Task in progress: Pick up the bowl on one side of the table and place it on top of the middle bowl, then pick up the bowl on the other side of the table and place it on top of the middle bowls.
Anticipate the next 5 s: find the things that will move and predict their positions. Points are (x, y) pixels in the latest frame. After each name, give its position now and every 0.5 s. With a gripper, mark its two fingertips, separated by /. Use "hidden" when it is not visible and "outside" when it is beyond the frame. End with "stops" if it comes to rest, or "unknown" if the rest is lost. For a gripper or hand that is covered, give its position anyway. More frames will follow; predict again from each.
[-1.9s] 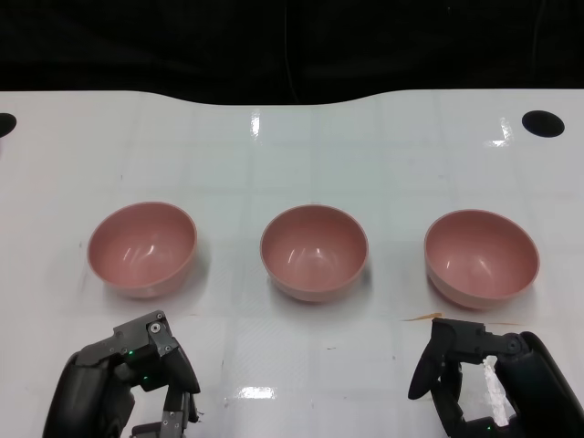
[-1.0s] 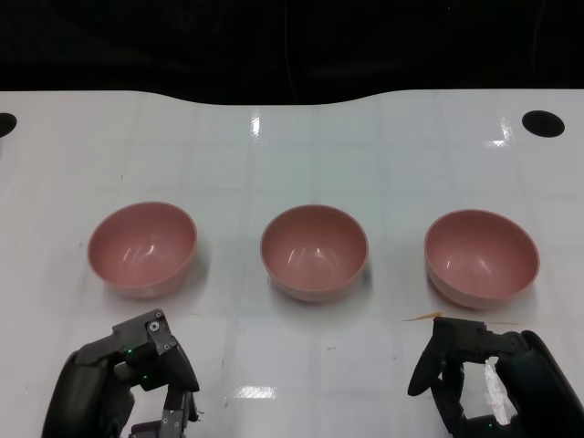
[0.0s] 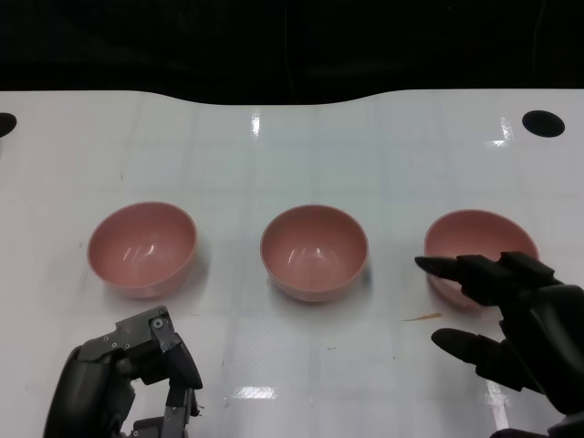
pink bowl: (481, 258) (481, 258) (481, 258) (481, 258) (455, 242) (423, 223) (391, 203) (347, 214) (308, 233) (301, 245) (295, 258)
left gripper: (183, 375)/(201, 388) (185, 375)/(203, 389) (186, 374)/(204, 387) (188, 376)/(206, 388) (189, 376)/(208, 388) (191, 375)/(210, 388) (192, 375)/(211, 387) (196, 374)/(215, 386) (200, 373)/(219, 384) stops
right gripper: (432, 337)/(415, 260) (446, 339)/(431, 240) (451, 330)/(436, 238) (456, 330)/(450, 266) (435, 312)/(431, 257) (407, 289)/(403, 238) (379, 266)/(376, 219) (344, 277)/(336, 233) (314, 294)/(299, 252) (310, 302)/(286, 254) (306, 310)/(273, 257)

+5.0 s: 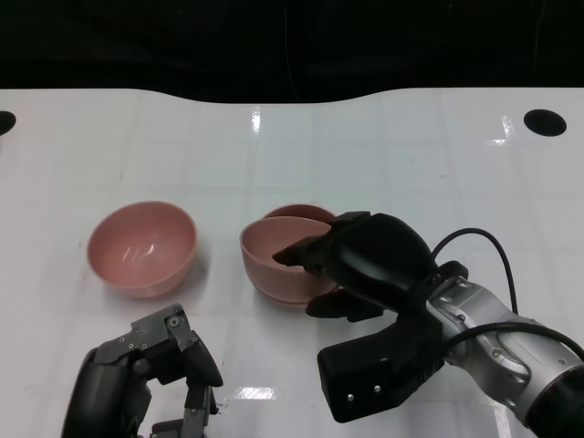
left gripper: (201, 374)/(221, 385) (201, 372)/(220, 383) (201, 370)/(220, 381) (198, 366)/(216, 377) (185, 361)/(203, 373) (186, 355)/(201, 333) (183, 355)/(192, 274) (162, 327)/(172, 229) (151, 313)/(167, 228) (150, 313)/(169, 250) (154, 295)/(170, 258)
right gripper: (306, 310)/(273, 257) (316, 316)/(279, 250) (331, 322)/(295, 240) (367, 346)/(337, 249) (387, 369)/(357, 301) (418, 352)/(387, 360) (426, 358)/(403, 379) (424, 358)/(401, 380) stops

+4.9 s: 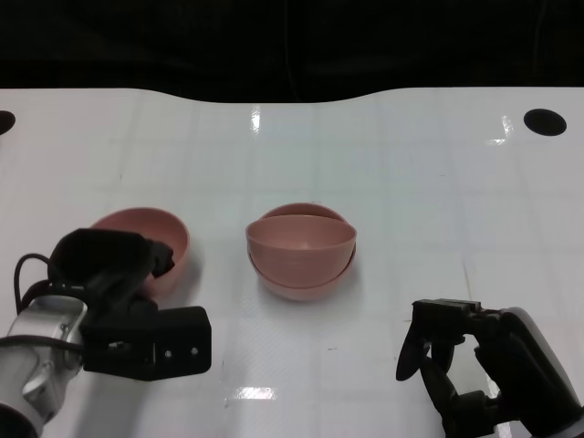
pink bowl: (299, 251) (299, 251) (299, 251) (299, 251) (299, 250) (299, 248) (300, 244) stops
pink bowl: (136, 255) (153, 220) (170, 184) (191, 160) (231, 179) (270, 198) (286, 220) (304, 229) (303, 235) stops
left gripper: (153, 302)/(168, 266) (155, 265)/(178, 226) (156, 227)/(189, 187) (164, 200)/(205, 160) (200, 216)/(246, 177) (236, 232)/(287, 195) (255, 251)/(303, 217) (274, 262)/(332, 202) (277, 288)/(331, 207) (277, 313)/(328, 216) (268, 318)/(305, 202)
right gripper: (422, 359)/(398, 380) (422, 359)/(398, 380) (422, 359)/(397, 380) (421, 360)/(397, 381) (419, 361)/(395, 382) (417, 363)/(393, 384) (416, 364)/(391, 386) stops

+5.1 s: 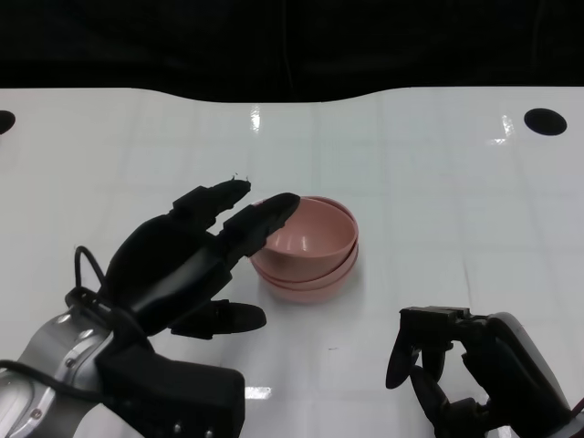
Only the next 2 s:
left gripper: (266, 318)/(299, 198) (243, 334)/(258, 214) (223, 342)/(234, 265) (181, 337)/(217, 328) (173, 350)/(204, 366)

